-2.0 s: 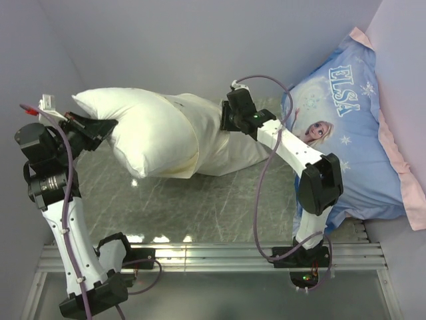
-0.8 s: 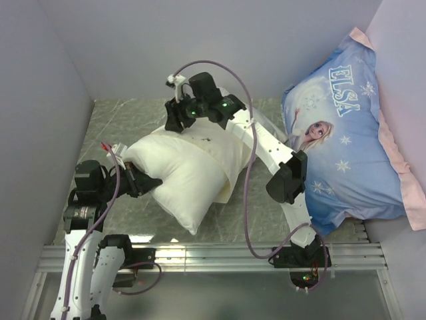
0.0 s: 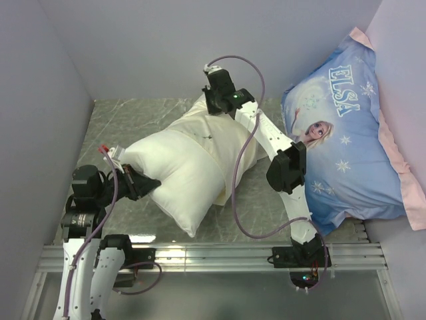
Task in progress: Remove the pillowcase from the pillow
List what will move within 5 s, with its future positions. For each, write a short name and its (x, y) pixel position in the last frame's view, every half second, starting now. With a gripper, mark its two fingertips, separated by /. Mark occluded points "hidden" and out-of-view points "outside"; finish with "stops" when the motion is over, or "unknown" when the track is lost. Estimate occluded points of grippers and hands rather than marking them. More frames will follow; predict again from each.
white pillow: (192, 164) (182, 144) (174, 119) (171, 108) (152, 96) (148, 94) (148, 95) (148, 95) (148, 100) (152, 96) (153, 100)
cream pillowcase: (216, 139) (224, 141) (214, 134) (206, 131) (186, 136) (178, 137) (178, 137) (177, 135) (191, 128) (206, 108) (207, 106)
robot's left gripper: (159, 181)/(159, 181) (139, 145)/(139, 144) (132, 98)/(132, 98) (129, 80)/(129, 80) (115, 65)/(115, 65) (115, 64)/(115, 63) (116, 67)/(116, 66) (116, 66)/(116, 66) (104, 71)/(104, 70) (99, 79)/(99, 79) (101, 97)/(101, 97)
robot's right gripper: (210, 108)/(210, 108) (207, 94)/(221, 91) (233, 113)/(253, 110) (229, 151)/(244, 151) (249, 146)/(249, 146) (223, 143)/(234, 144) (211, 147)/(222, 147) (221, 145)/(221, 145) (245, 122)/(245, 122) (254, 94)/(254, 94) (253, 88)/(253, 88)

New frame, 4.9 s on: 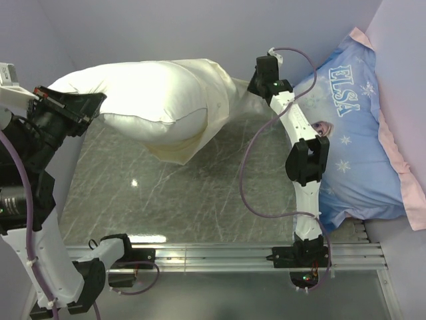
white pillow: (153, 98) (153, 105) (147, 111) (142, 123) (160, 140) (180, 154) (187, 166) (187, 166) (187, 167) (187, 168) (185, 164)
cream pillowcase: (207, 105) (206, 107) (207, 112) (209, 116) (212, 127) (214, 131) (210, 131) (210, 131) (210, 131) (210, 132) (212, 128)
robot's left gripper: (100, 94)/(100, 94) (100, 103)/(100, 103) (96, 111)/(97, 110) (88, 126)/(88, 126) (89, 136)/(89, 135) (138, 181)/(139, 180) (127, 182)/(143, 166) (148, 179)/(170, 171) (151, 168)/(176, 171) (163, 168)/(186, 177) (168, 165)/(168, 165)
robot's right gripper: (253, 88)/(253, 88) (249, 92)/(249, 92) (247, 98)/(247, 98) (244, 99)/(244, 99) (243, 103)/(243, 103) (262, 98)/(262, 98) (250, 91)/(250, 91) (250, 92)/(250, 92) (249, 92)/(249, 92) (248, 91)/(248, 91) (248, 86)/(248, 86)

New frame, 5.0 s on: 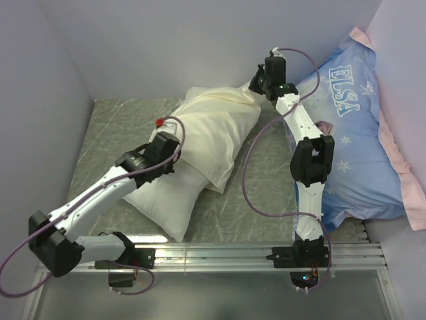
white pillow: (185, 164) (160, 146) (162, 145) (161, 143) (155, 149) (149, 153) (144, 151) (140, 150) (138, 150) (163, 150) (173, 153)
cream pillowcase: (212, 128) (198, 113) (211, 109) (231, 100) (252, 93) (287, 90) (281, 110) (257, 133) (244, 144) stops
robot's left gripper: (165, 163)/(165, 163) (119, 153)/(119, 153) (119, 152)/(119, 152) (117, 146)/(117, 146) (113, 144)/(113, 144) (99, 153)/(99, 153) (109, 151)/(109, 151) (105, 151)/(105, 151) (112, 143)/(112, 143) (147, 146)/(147, 146) (164, 161)/(176, 156)
robot's right gripper: (249, 85)/(249, 85) (264, 57)/(264, 57) (286, 54)/(286, 54) (315, 42)/(315, 42) (335, 39)/(335, 39) (360, 13)/(360, 13) (263, 65)/(263, 65) (263, 87)/(263, 87) (255, 125)/(255, 125) (250, 130)/(250, 130) (244, 134)/(252, 135)

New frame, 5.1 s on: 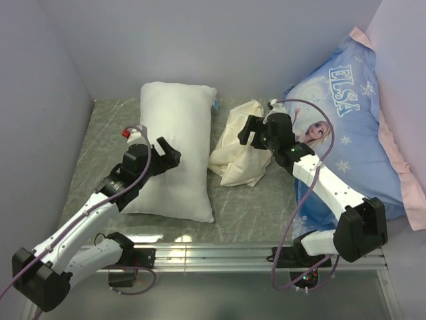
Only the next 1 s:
robot's left gripper: (159, 160)/(179, 153) (142, 134)/(164, 126) (137, 147)/(159, 140)
robot's right gripper: (239, 135)/(257, 138) (247, 132)/(267, 135) (254, 143)/(275, 145)

